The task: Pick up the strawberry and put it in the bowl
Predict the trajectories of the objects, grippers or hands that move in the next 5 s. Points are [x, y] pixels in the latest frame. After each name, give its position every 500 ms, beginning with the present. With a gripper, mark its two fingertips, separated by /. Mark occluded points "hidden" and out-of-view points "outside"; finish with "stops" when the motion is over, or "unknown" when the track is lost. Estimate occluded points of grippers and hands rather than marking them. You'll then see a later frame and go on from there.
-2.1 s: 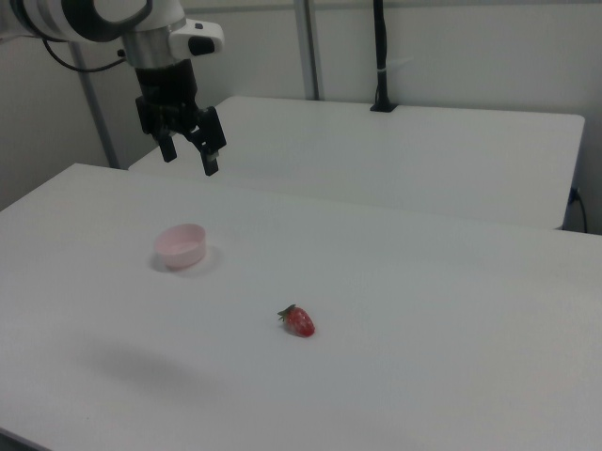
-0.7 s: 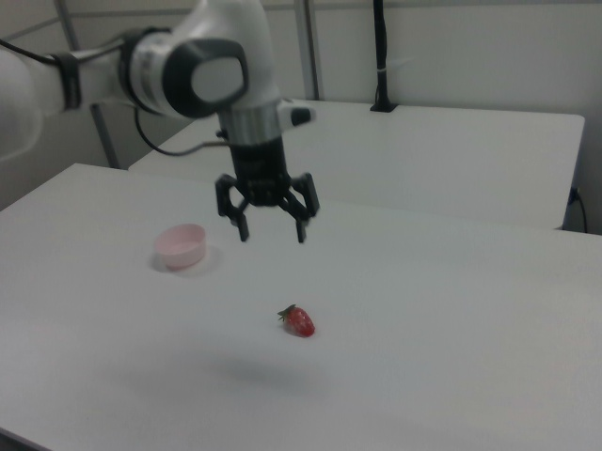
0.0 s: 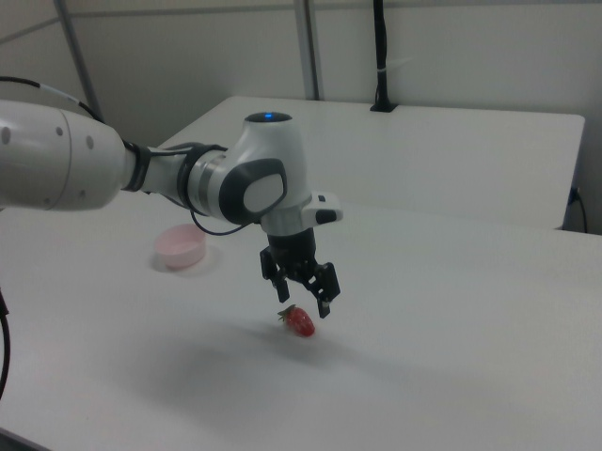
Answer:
red strawberry: [298, 321] [298, 321] [301, 320] [330, 305] [359, 289] [369, 287] [374, 287] stops
gripper: [326, 314]/[288, 301] [319, 325]/[284, 309] [321, 329]/[288, 312] [317, 332]/[290, 318] [314, 327]/[293, 317] [321, 308]/[297, 291] [353, 284]/[332, 258] [393, 284]/[383, 251] [389, 298]/[389, 263] [378, 302]/[379, 268] [372, 304]/[372, 275]

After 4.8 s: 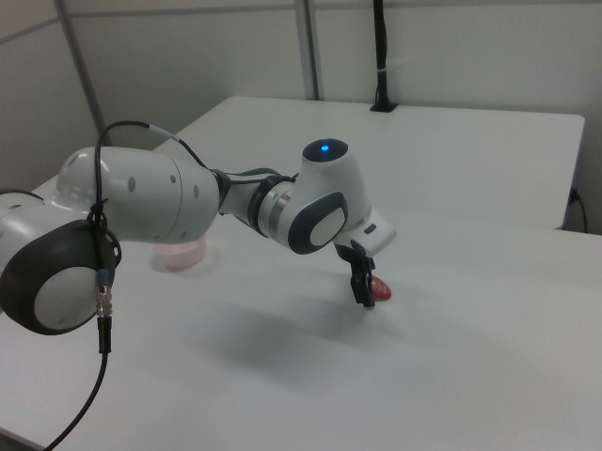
red strawberry: [374, 288] [374, 287] [368, 284] [305, 252] [241, 220] [208, 217] [196, 231] [183, 246] stops
gripper: [371, 305]/[372, 272] [373, 301]/[373, 280] [374, 297]/[373, 282] [358, 267]/[355, 252] [253, 219]/[247, 207] [198, 221]/[191, 212] [192, 237]/[184, 228] [190, 248]/[175, 232] [184, 209]/[168, 191] [177, 178]/[164, 163] [187, 187]/[157, 180]

